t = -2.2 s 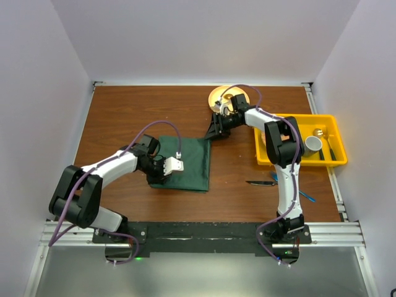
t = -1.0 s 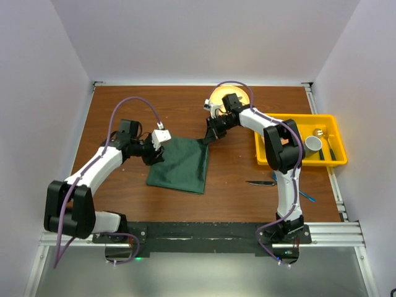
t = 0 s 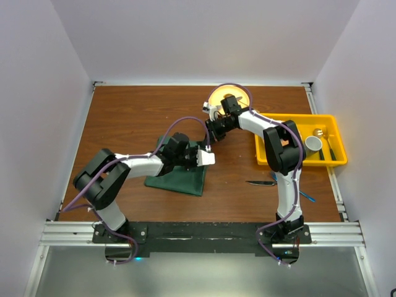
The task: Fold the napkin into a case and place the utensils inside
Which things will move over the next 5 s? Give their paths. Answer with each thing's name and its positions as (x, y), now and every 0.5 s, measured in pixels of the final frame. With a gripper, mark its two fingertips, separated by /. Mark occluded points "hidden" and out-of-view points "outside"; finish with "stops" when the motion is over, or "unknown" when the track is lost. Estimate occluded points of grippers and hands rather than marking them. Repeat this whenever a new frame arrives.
dark green napkin: (179, 166) (182, 165) (182, 166) (182, 168) (181, 170) (178, 173) (175, 178) (174, 178) (179, 173) (180, 172) (181, 171)
robot's left gripper: (203, 159)/(203, 159) (208, 157)/(208, 157) (200, 153)/(200, 154) (172, 175)/(172, 175) (167, 164)/(167, 164) (167, 168)/(167, 168) (164, 167)/(164, 167) (146, 146)/(147, 146) (160, 148)/(163, 150) (162, 155)/(164, 156) (161, 156)/(162, 156)
robot's right gripper: (203, 146)/(204, 146) (202, 148)/(202, 148) (202, 152)/(202, 152) (203, 154)/(203, 154) (202, 154)/(202, 154) (198, 168)/(198, 168) (200, 182)/(199, 182) (200, 177)/(200, 176) (204, 167)/(204, 167) (204, 162)/(204, 162) (208, 157)/(202, 149)

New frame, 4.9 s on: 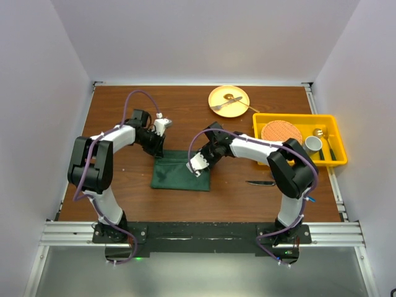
robot's left gripper: (161, 155)/(162, 156) (160, 158)/(161, 158) (161, 158)/(161, 158) (161, 159)/(161, 159) (161, 159)/(161, 159) (159, 161)/(161, 162) (160, 155)/(164, 162) (171, 159)/(172, 166) (171, 165)/(171, 169) (171, 164)/(171, 168) (171, 165)/(171, 165)
robot's right gripper: (207, 160)/(202, 154) (216, 155)/(212, 144) (211, 141)/(217, 138) (203, 147)/(209, 147) (204, 149)/(204, 149) (208, 163)/(208, 163) (208, 158)/(208, 158) (206, 150)/(207, 150) (204, 151)/(205, 151) (207, 161)/(207, 161) (207, 157)/(207, 157)

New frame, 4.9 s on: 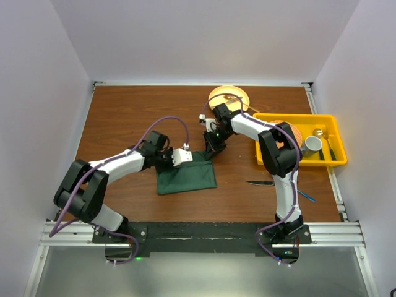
robot's left gripper: (171, 167)/(171, 167) (171, 163)/(171, 163) (171, 174)/(171, 175) (175, 157)/(177, 160) (174, 160)/(176, 166) (184, 162)/(186, 171) (184, 163)/(184, 167) (185, 163)/(185, 163) (185, 160)/(185, 160) (185, 172)/(185, 172) (188, 167)/(188, 167)

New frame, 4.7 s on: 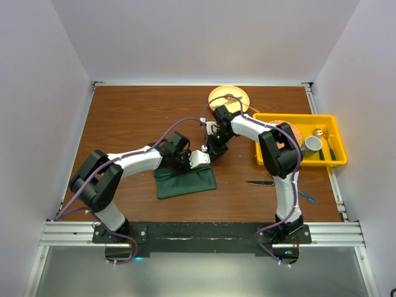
dark green napkin: (184, 176) (187, 172) (189, 169) (188, 169) (187, 169) (185, 170) stops
robot's left gripper: (186, 172)/(186, 172) (189, 164)/(189, 164) (189, 164)/(189, 164) (188, 164)/(188, 164) (180, 147)/(183, 150) (192, 146)/(192, 146) (202, 152)/(202, 152) (202, 153)/(202, 153) (202, 153)/(202, 153) (185, 147)/(188, 147) (175, 164)/(176, 162)
robot's right gripper: (209, 163)/(209, 163) (206, 154)/(206, 154) (208, 153)/(208, 153) (210, 160)/(210, 159) (209, 159)/(209, 159) (208, 161)/(208, 161) (206, 161)/(207, 161) (206, 153)/(209, 153) (205, 162)/(206, 162) stops

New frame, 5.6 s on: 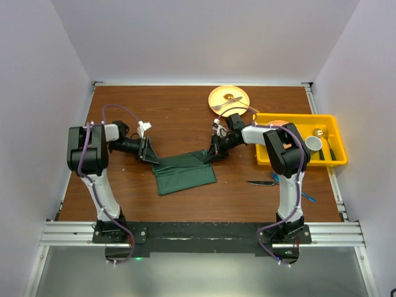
robot's left gripper: (159, 162)/(161, 162) (187, 173)/(188, 182) (192, 183)/(192, 185) (191, 185)/(191, 185) (190, 178)/(190, 178) (187, 182)/(187, 187) (193, 183)/(193, 183) (193, 178)/(193, 178) (191, 162)/(191, 162) (188, 163)/(188, 163) (188, 166)/(188, 166)
robot's right gripper: (205, 163)/(205, 163) (206, 164)/(206, 164) (207, 164)/(207, 164) (210, 162)/(210, 162) (210, 162)/(210, 162) (210, 162)/(210, 162) (210, 162)/(210, 162) (210, 162)/(211, 162) (210, 162)/(210, 162) (210, 162)/(210, 162) (219, 161)/(220, 160)

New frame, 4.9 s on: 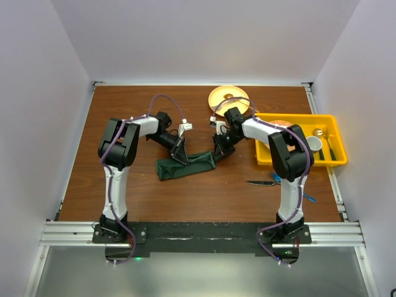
dark green napkin: (186, 166) (184, 173) (184, 174) (184, 174) (184, 174) (181, 173) (179, 171) (181, 170) (182, 168) stops
robot's left gripper: (188, 164)/(188, 164) (186, 172)/(186, 172) (186, 172)/(186, 172) (186, 172)/(186, 172) (186, 172)/(186, 172) (175, 155)/(176, 156) (158, 142)/(161, 146) (184, 159)/(185, 166) (190, 160)/(191, 167) (191, 156)/(192, 162) (193, 162)/(193, 162)
robot's right gripper: (214, 162)/(215, 161) (214, 154)/(223, 149) (199, 168)/(203, 154) (196, 173)/(194, 161) (196, 169)/(196, 169) (195, 168)/(195, 168) (193, 166)/(193, 166) (195, 165)/(195, 165) stops

